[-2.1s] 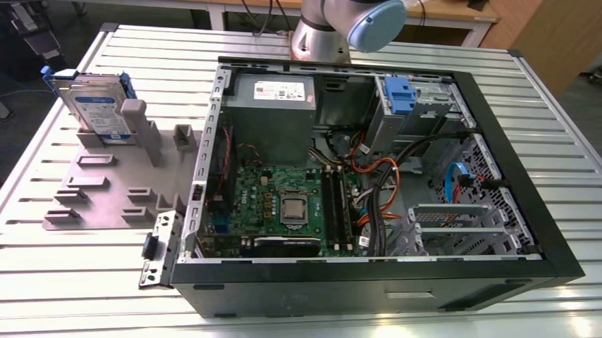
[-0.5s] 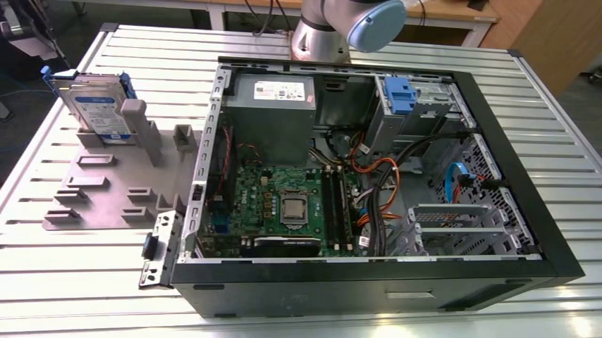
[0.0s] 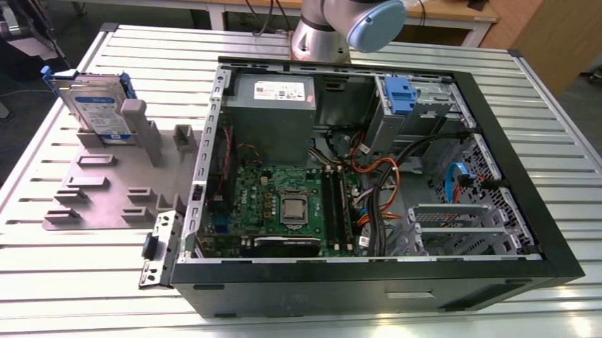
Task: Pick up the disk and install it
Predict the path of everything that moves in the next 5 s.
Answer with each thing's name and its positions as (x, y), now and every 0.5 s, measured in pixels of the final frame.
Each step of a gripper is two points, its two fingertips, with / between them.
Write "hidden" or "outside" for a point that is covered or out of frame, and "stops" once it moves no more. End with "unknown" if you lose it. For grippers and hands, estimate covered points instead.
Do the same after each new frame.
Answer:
gripper: (65, 69)/(65, 68) (65, 69)/(65, 68) (65, 69)/(65, 69) (66, 69)/(66, 69) (66, 70)/(66, 69) (66, 70)/(66, 70) (66, 70)/(66, 69) (66, 69)/(66, 69) (63, 73)/(68, 65) (57, 78)/(68, 59) (55, 80)/(68, 58)

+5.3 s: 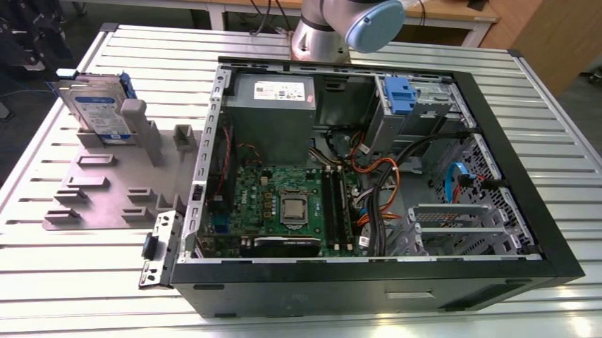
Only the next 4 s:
gripper: (55, 80)/(68, 59) (53, 80)/(67, 59) (53, 80)/(66, 59) (54, 79)/(67, 58) (56, 80)/(68, 58) (59, 81)/(70, 60) (62, 83)/(73, 62) (64, 85)/(74, 65) (66, 88)/(76, 67)

